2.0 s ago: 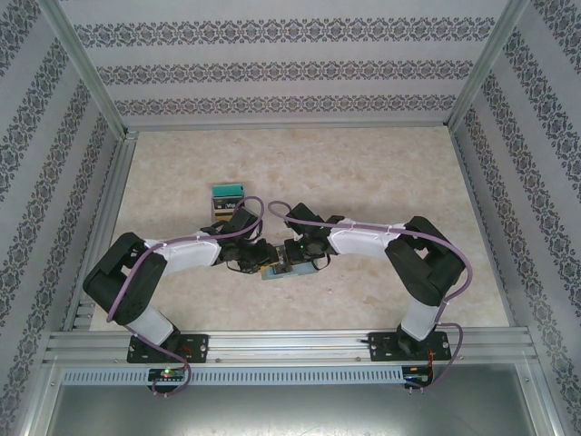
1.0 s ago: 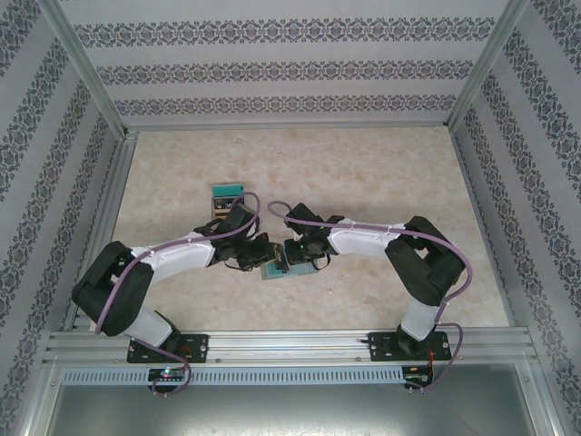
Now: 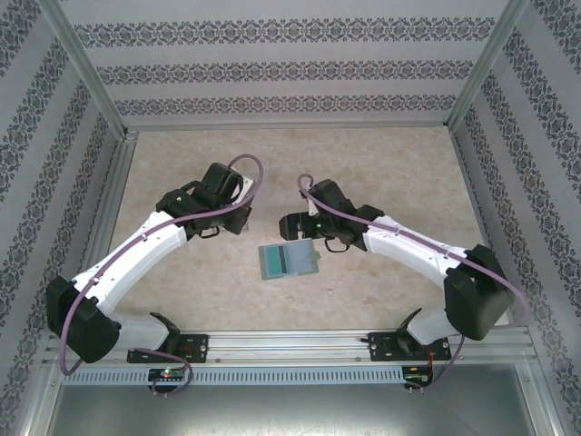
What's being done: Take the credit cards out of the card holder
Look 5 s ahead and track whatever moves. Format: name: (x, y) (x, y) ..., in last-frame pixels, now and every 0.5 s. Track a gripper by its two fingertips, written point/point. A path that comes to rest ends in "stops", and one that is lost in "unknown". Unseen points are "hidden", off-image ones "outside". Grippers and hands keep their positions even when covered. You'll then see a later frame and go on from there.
black VIP credit card: (243, 223) (239, 220) (234, 218) (230, 216) hidden hidden hidden (231, 200) stops
robot's left gripper: (240, 213)/(241, 213) (224, 206)/(224, 207) (227, 205)/(227, 205) (226, 208)/(226, 209) (225, 200)/(227, 207) (219, 185)/(222, 192) (209, 170)/(239, 188) (230, 235)/(246, 231) (264, 259)/(265, 258) (268, 268)/(269, 267) (270, 267)/(271, 267)
robot's right gripper: (284, 228)/(311, 225) (295, 224)/(324, 222) (298, 223)/(327, 222) (298, 224)/(327, 223) (298, 224)/(327, 224) (298, 225)/(326, 224) (294, 230)/(323, 229) (293, 245)/(308, 244) (289, 255)/(296, 255) (287, 259)/(293, 259) (287, 260)/(291, 260)

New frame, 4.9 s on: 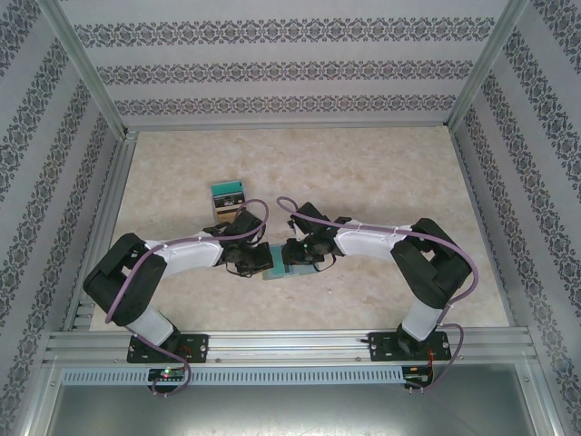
teal credit card: (279, 260) (279, 260) (283, 258) (287, 257) (288, 257) (288, 257) (289, 257) (301, 242) (292, 220) (252, 189) hidden
robot's left gripper: (270, 267)/(271, 267) (270, 267)/(271, 267) (270, 267)/(271, 267) (270, 267)/(271, 267) (272, 257)/(274, 256) (279, 263)/(279, 262) (279, 263)/(279, 263) (277, 263)/(279, 262) (242, 230)/(271, 221) (179, 241)/(207, 224) (161, 259)/(188, 240)
robot's right gripper: (286, 260)/(292, 260) (290, 260)/(290, 260) (294, 258)/(295, 258) (299, 257)/(300, 257) (299, 257)/(300, 257) (294, 257)/(300, 258) (298, 256)/(298, 256) (314, 245)/(315, 245) (305, 213)/(306, 213) (261, 188)/(261, 188) (233, 189)/(233, 187)

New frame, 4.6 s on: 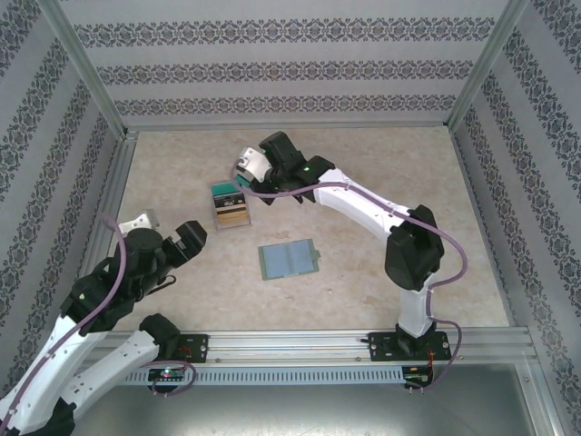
teal credit card: (244, 183) hidden hidden hidden hidden (226, 191) stops
robot's left gripper: (173, 246)/(201, 228) (160, 260)/(188, 242) (157, 265)/(185, 246) (155, 267)/(184, 247) (155, 267)/(184, 247) (155, 267)/(184, 247) (155, 269)/(184, 249) (156, 269)/(185, 249) (182, 259)/(211, 243) (234, 260)/(250, 252) (261, 263)/(269, 259)
robot's right gripper: (254, 185)/(255, 184) (232, 190)/(232, 188) (232, 192)/(232, 190) (230, 193)/(229, 190) (228, 184)/(229, 175) (229, 182)/(231, 169) (228, 189)/(233, 168) (229, 191)/(235, 170) (246, 170)/(269, 147) (299, 218)/(310, 215) (307, 258)/(309, 257)

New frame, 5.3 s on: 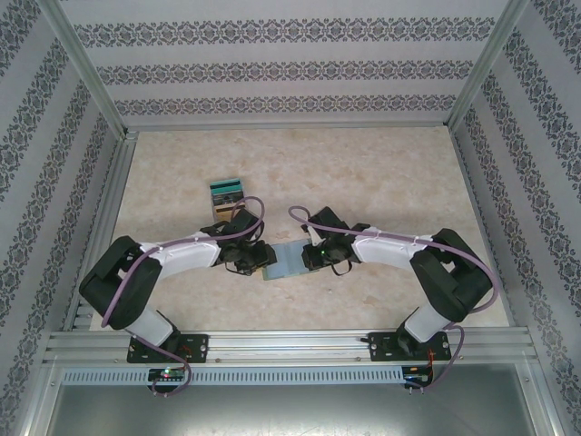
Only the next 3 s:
robot's left gripper: (266, 265)/(274, 262) (277, 263)/(284, 261) (270, 249)/(280, 246) (187, 227)/(220, 214) (144, 232)/(177, 223) (156, 216)/(187, 210) (170, 207)/(201, 206)
robot's right gripper: (306, 261)/(309, 261) (303, 261)/(305, 261) (307, 251)/(315, 250) (341, 212)/(372, 214) (379, 206)/(412, 210) (385, 198)/(416, 201) (377, 198)/(408, 199)

